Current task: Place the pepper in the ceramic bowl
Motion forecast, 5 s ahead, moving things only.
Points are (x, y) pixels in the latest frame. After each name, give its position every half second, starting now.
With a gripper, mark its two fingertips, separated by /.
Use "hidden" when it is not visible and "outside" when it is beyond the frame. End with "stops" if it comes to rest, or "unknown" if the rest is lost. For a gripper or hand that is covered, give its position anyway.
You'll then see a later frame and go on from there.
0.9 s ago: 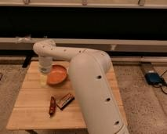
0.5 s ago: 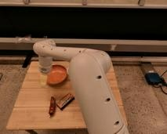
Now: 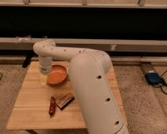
robot's right gripper: (43, 88)/(47, 76) (43, 88)/(47, 76) (43, 88)/(47, 76) (43, 88)/(46, 75) (40, 96)/(41, 81) (41, 107)/(47, 89) (41, 115)/(51, 98) (42, 115)/(54, 99) (46, 114)/(57, 98) (47, 114)/(58, 99) (47, 111)/(55, 101)

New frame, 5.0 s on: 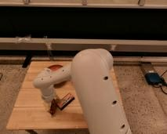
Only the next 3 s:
dark red pepper: (53, 106) (55, 106) (52, 98) (52, 81) (53, 77) (54, 76) (55, 75)
robot's right gripper: (47, 111)/(55, 101) (50, 107)/(51, 105) (48, 100)/(49, 99) (49, 81)/(49, 81) (49, 74)/(50, 71) (51, 77)/(54, 67) (51, 77)/(54, 66)

